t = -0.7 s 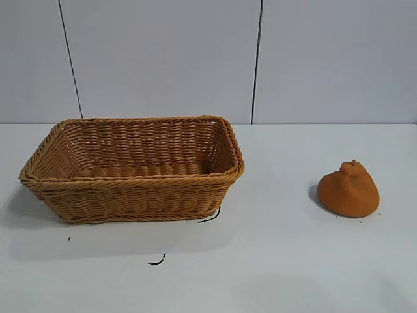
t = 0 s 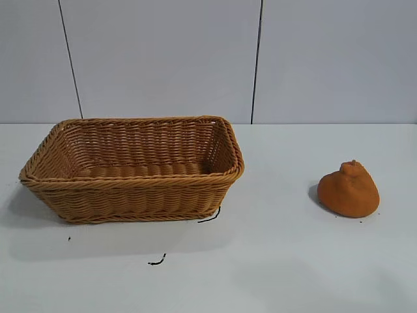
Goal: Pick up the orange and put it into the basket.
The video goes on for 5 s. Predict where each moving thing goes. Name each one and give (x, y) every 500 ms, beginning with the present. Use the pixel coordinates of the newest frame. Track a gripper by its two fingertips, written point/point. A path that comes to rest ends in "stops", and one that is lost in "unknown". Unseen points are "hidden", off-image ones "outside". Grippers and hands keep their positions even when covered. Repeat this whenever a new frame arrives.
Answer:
orange with knobby top: (349, 191) (349, 191) (349, 191) (348, 191) (348, 188) (354, 142) (325, 66) (240, 71) (158, 142) (165, 168) (165, 167)
black robot gripper: outside outside outside (342, 170)/(400, 172) (337, 186)/(379, 184) (349, 141)/(372, 134) (319, 67)/(339, 60) (235, 72)/(253, 65) (153, 142)/(169, 135) (136, 156)/(185, 144) (223, 126)/(274, 118)

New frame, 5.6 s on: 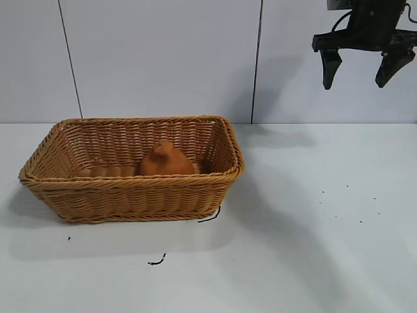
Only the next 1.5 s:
black robot gripper: (327, 89)/(380, 87) (335, 96)/(391, 96) outside outside

